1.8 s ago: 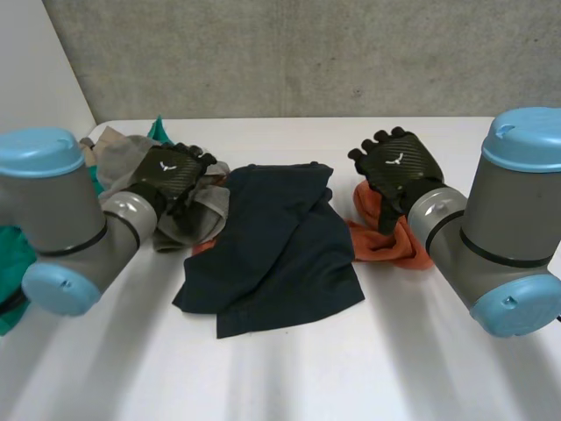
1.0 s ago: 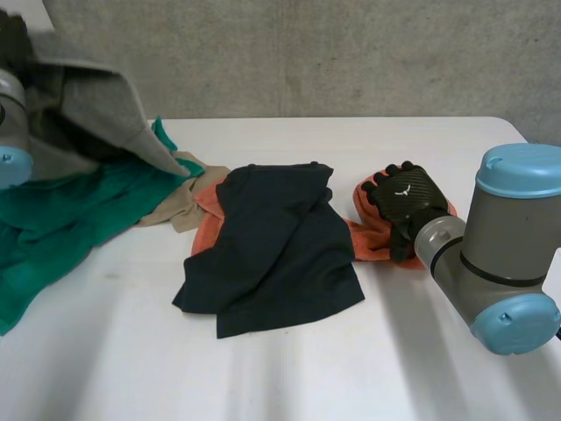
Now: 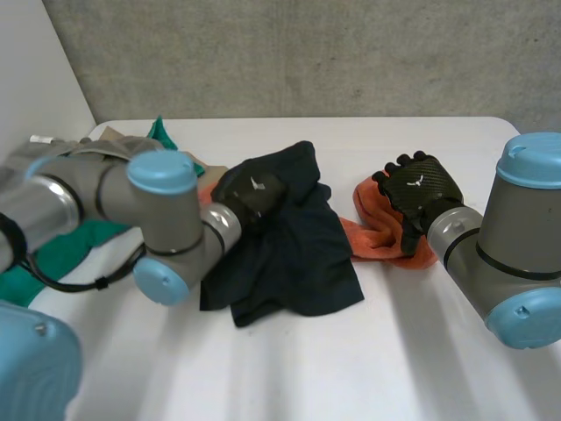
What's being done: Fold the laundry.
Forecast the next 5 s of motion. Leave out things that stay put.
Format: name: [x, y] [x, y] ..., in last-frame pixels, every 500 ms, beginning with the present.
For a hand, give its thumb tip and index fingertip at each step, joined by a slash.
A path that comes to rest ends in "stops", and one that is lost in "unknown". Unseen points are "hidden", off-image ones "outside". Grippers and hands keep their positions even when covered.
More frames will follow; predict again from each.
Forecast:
black shorts: [279, 239] [72, 103] [73, 118] [74, 132] [75, 146] stops
orange towel: [314, 230] [314, 230] [330, 203] [345, 177] [361, 151] [341, 194] [322, 238] [309, 253] [307, 251] [309, 250] [285, 245]
left robot hand: [266, 225]/[284, 196] [22, 42]/[28, 19] [100, 112]/[106, 83] [177, 182]/[185, 147] [255, 253]/[263, 210] [225, 251]/[236, 210] [194, 249]/[209, 210] [182, 245]/[202, 189] [206, 257]/[224, 211] [216, 266]/[231, 237] [196, 219]/[210, 184]
right robot hand: [408, 253]/[375, 177] [401, 256]/[366, 180] [411, 189]/[381, 133] [421, 122]/[397, 86] [431, 54]/[412, 39] [438, 121]/[416, 97] [445, 187]/[419, 156] [426, 208]/[400, 154] [426, 245]/[396, 174] [436, 273]/[405, 198] [357, 284]/[342, 225]

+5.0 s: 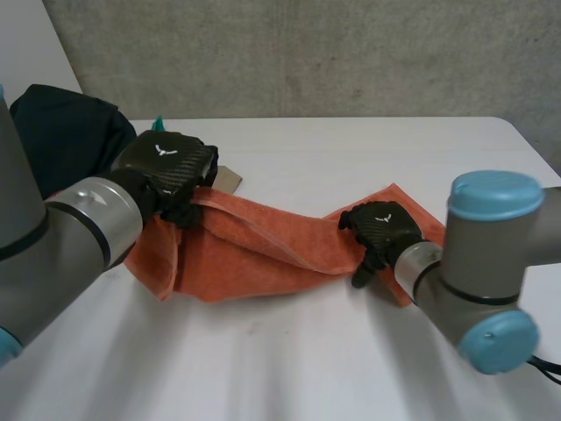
orange towel: [285, 245] [294, 242] [340, 73] [310, 172] [304, 208] [305, 207] [316, 218] [337, 200] [335, 122] [324, 123] [323, 202]
left robot hand: [196, 219]/[210, 184] [198, 210]/[213, 178] [171, 67]/[185, 41] [180, 211]/[190, 180] [167, 251]/[178, 219] [154, 236]/[165, 205] [149, 255]/[159, 227] [131, 225]/[144, 196] [117, 73]/[125, 44] [131, 157]/[140, 127] [139, 249]/[154, 218]
right robot hand: [357, 284]/[342, 225] [426, 205]/[414, 183] [481, 44]/[471, 35] [431, 201]/[418, 183] [422, 255]/[411, 224] [423, 261]/[413, 222] [459, 263]/[443, 229] [532, 194]/[514, 167] [540, 72]/[533, 40] [496, 149]/[483, 124] [504, 243]/[498, 225]

